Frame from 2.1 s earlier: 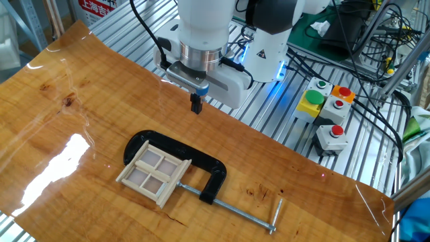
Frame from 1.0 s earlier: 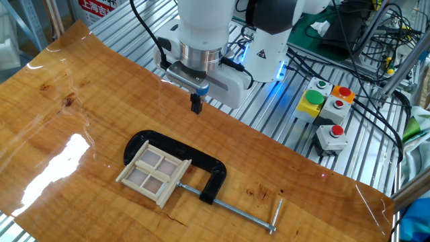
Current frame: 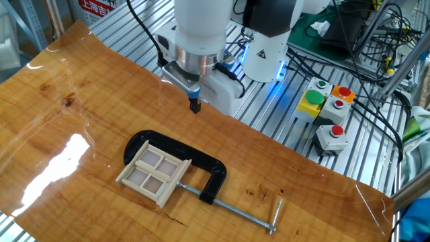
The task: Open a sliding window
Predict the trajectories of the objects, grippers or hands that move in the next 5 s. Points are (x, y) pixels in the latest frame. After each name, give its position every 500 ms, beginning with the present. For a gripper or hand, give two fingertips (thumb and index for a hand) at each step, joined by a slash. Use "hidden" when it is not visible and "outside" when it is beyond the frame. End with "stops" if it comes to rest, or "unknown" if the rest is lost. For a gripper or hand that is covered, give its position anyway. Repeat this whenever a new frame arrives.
miniature wooden window frame: (154, 173) (154, 173) (154, 173) (154, 173) (154, 173) (154, 174) (157, 179) stops
frosted sliding window pane: (150, 159) (150, 159) (150, 159) (150, 159) (150, 159) (150, 160) (149, 167) stops
human hand: outside outside outside outside outside (268, 233)/(266, 224) (276, 211)/(272, 198) (274, 207)/(270, 191) (273, 210)/(269, 193) (273, 219)/(268, 204) (273, 235)/(268, 225)
gripper: (195, 110)/(195, 110) (181, 111)/(181, 111) (174, 117)/(174, 117) (172, 119)/(172, 119) (172, 119)/(172, 119) (172, 119)/(172, 119) (168, 124)/(168, 124) (163, 133)/(163, 133) (152, 149)/(152, 149) (150, 159)/(150, 159) (150, 164)/(150, 164)

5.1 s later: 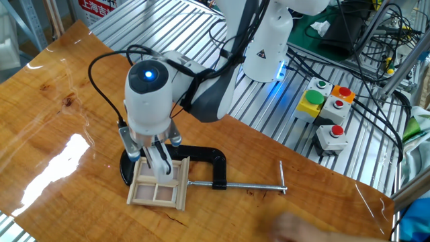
gripper: (150, 164)/(150, 164) (150, 166)/(150, 166) (150, 169)/(150, 169) (150, 170)/(150, 170) (151, 169)/(151, 169) (152, 169)/(152, 169) (153, 170)/(153, 170) (154, 170)/(154, 170) (159, 170)/(159, 170) (162, 170)/(162, 170) (165, 170)/(165, 170)

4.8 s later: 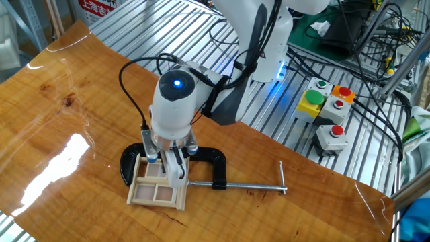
gripper: (164, 170)/(164, 170) (166, 170)/(166, 170) (164, 171)/(164, 171) (163, 171)/(163, 171) (159, 171)/(159, 171) (157, 170)/(157, 170) (149, 167)/(149, 167) (151, 166)/(151, 166) (156, 164)/(156, 164) (159, 165)/(159, 165) (163, 169)/(163, 169)

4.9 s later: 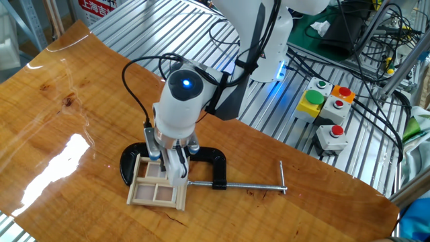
gripper: (163, 168)/(163, 168) (163, 169)/(163, 169) (165, 169)/(165, 169) (167, 169)/(167, 169) (173, 168)/(173, 168) (170, 171)/(170, 171) (167, 172)/(167, 172) (156, 171)/(156, 171) (150, 170)/(150, 170) (144, 170)/(144, 170) (144, 169)/(144, 169)

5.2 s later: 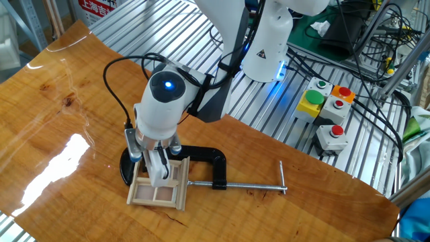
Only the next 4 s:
gripper: (144, 169)/(144, 169) (147, 170)/(147, 170) (151, 169)/(151, 169) (154, 168)/(154, 168) (154, 167)/(154, 167) (154, 165)/(154, 165) (157, 156)/(157, 156) (164, 143)/(164, 143) (169, 135)/(169, 135)

